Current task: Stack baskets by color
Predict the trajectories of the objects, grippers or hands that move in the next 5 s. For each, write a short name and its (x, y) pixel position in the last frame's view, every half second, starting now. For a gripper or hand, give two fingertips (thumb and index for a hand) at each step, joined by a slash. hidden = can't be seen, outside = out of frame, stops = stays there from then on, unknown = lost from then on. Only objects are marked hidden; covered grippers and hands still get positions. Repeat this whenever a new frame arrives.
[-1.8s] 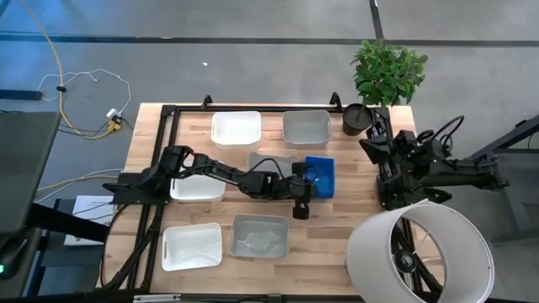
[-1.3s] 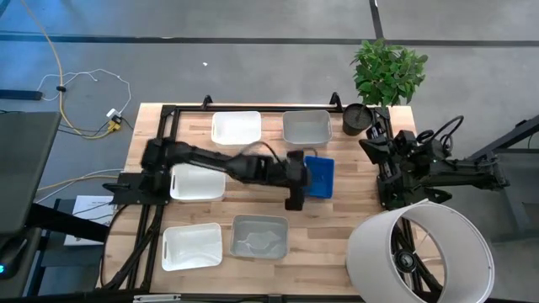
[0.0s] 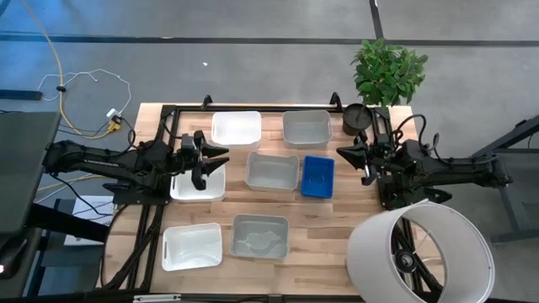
white basket: (198, 181) (198, 181) (198, 181) (198, 181) (198, 181) (198, 181) (198, 181) (207, 174) (217, 147) (226, 120) (230, 122)
human hand: outside outside outside outside outside outside outside outside outside (183, 295)/(184, 285) (192, 288)/(198, 272)
robot's left gripper: (229, 151)/(229, 157) (230, 159)/(230, 159) (230, 158)/(230, 159) (223, 158)/(225, 163) (211, 157)/(216, 167) (212, 157)/(212, 167) (212, 166)/(212, 167) (220, 158)/(220, 158) (226, 127)/(226, 127) (245, 93)/(245, 93) (244, 104)/(244, 104)

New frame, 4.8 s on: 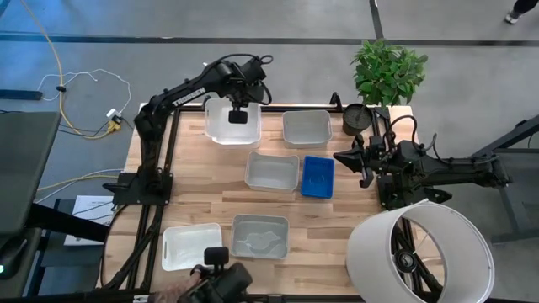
white basket: (231, 120) (230, 124) (229, 127) (227, 130) (232, 132) stops
robot's left gripper: (244, 102)/(244, 102) (244, 106)/(244, 106) (242, 111)/(242, 111) (239, 116)/(239, 116) (243, 116)/(243, 117) (247, 99)/(249, 110) (248, 84)/(253, 92) (234, 130)/(236, 139) (230, 138)/(232, 148) (230, 138)/(232, 148) (232, 153)/(232, 154)

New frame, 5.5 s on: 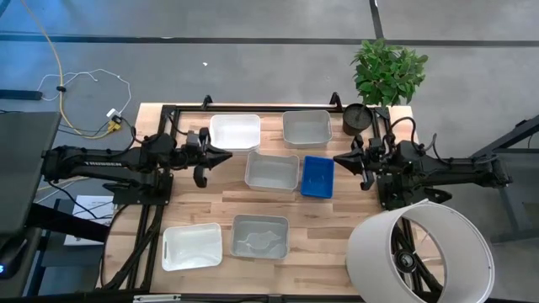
robot's left gripper: (232, 154)/(232, 154) (232, 156)/(232, 156) (232, 160)/(232, 160) (231, 155)/(231, 155) (231, 152)/(231, 152) (232, 153)/(232, 153) (232, 152)/(232, 154) (236, 150)/(235, 162) (202, 206)/(200, 219) (199, 222)/(198, 235) (196, 226)/(196, 227)

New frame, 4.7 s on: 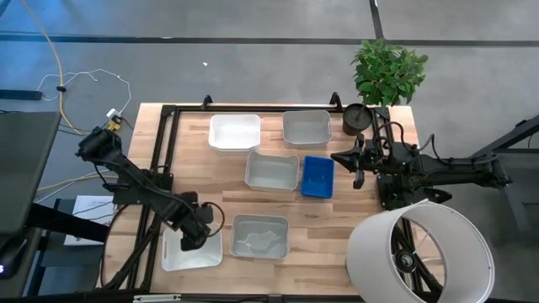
white basket: (192, 247) (192, 247) (190, 235) (214, 194) (230, 129) (232, 129) (230, 134) stops
robot's left gripper: (197, 219)/(198, 231) (196, 226)/(196, 226) (195, 214)/(195, 214) (214, 169)/(214, 169) (232, 105)/(232, 105) (235, 110)/(235, 110) (235, 116)/(235, 116) (239, 115)/(237, 122) (239, 104)/(243, 115) (253, 125)/(254, 134) (243, 141)/(245, 151)

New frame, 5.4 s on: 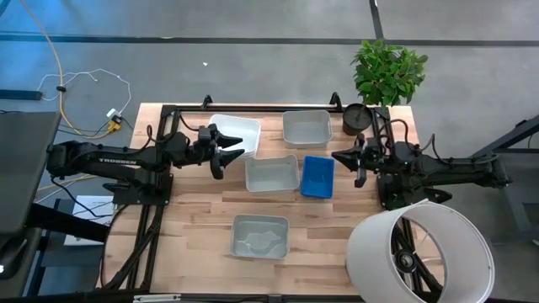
robot's left gripper: (243, 140)/(244, 150) (242, 143)/(243, 153) (226, 140)/(227, 150) (227, 150)/(227, 156) (228, 160)/(228, 160) stops
robot's right gripper: (332, 154)/(332, 154) (333, 153)/(333, 153) (333, 153)/(333, 153) (333, 153)/(333, 153) (333, 153)/(333, 153) (333, 153)/(333, 150) (333, 156)/(333, 146) (333, 159)/(332, 149) (322, 167)/(323, 157) (304, 173)/(309, 164) (287, 174)/(297, 170)

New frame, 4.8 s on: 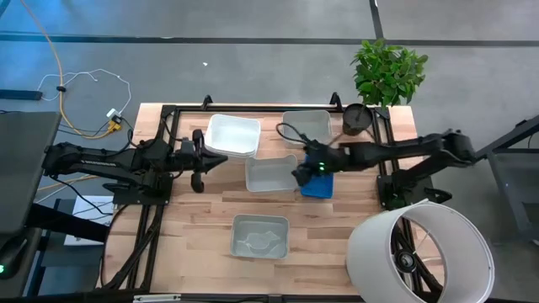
gray basket: (272, 174) (272, 174) (272, 174) (272, 174) (277, 184) (287, 178) (300, 148) (308, 126) (309, 125) (306, 131) (302, 136)
gray basket: (307, 129) (307, 129) (307, 129) (307, 129) (307, 129) (307, 129) (307, 129) (307, 129) (306, 131) (304, 136) (302, 141)
blue basket: (318, 177) (318, 177) (318, 177) (318, 177) (322, 177) (327, 178) stops
robot's right gripper: (293, 173)/(302, 167) (284, 177)/(295, 172) (289, 168)/(301, 162) (287, 171)/(298, 166) (293, 168)/(294, 167) (299, 153)/(299, 153) (321, 138)/(321, 138) (336, 112)/(336, 112) (336, 110)/(336, 110) (329, 115)/(329, 115) (325, 125)/(325, 125)

